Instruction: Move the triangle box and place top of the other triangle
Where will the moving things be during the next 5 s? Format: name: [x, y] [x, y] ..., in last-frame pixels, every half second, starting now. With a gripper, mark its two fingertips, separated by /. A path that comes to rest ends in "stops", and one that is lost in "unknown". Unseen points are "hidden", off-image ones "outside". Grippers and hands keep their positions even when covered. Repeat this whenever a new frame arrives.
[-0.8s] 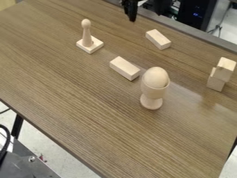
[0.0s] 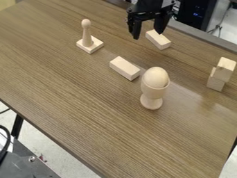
light wooden rectangular block: [158, 39] [158, 39] [158, 39] [158, 39] [155, 39] hidden hidden hidden hidden [132, 27] [128, 40]
black robot gripper: [136, 39]/[160, 34] [142, 40]/[164, 35] [146, 41]/[167, 36] [147, 42]/[167, 38] [146, 46]/[165, 42] outside outside outside outside [142, 50]/[152, 45] [136, 61]/[146, 56]

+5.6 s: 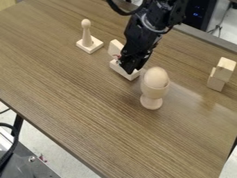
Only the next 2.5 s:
light wooden rectangular block: [123, 55] [125, 56] [125, 58] [124, 59] [123, 60] [123, 61]
black robot gripper: [129, 74]/[139, 70] [132, 75]/[141, 71] [132, 77]/[142, 72] [130, 78]/[141, 72] [127, 79]/[141, 72] [126, 80]/[140, 72]

